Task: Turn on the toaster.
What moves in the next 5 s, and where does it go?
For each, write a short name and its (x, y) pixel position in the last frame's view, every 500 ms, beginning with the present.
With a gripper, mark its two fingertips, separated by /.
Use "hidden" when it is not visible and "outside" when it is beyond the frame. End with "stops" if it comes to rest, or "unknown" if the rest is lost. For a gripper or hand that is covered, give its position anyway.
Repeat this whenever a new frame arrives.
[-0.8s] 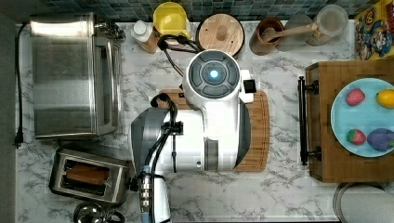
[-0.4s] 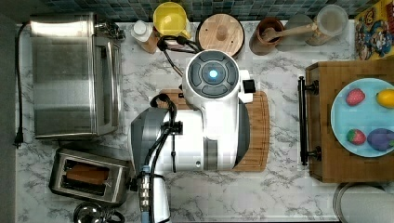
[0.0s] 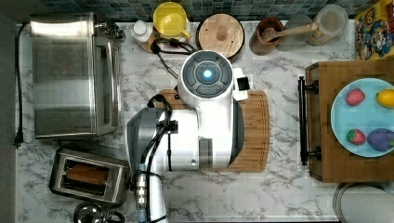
gripper: (201, 105)/(196, 101) (186, 114)/(181, 111) (166, 141)/(161, 139) (158, 155)/(153, 154) (158, 173)/(153, 172) (154, 191)/(149, 191) (147, 202)/(141, 202) (143, 193)/(137, 194) (141, 187)/(136, 187) stops

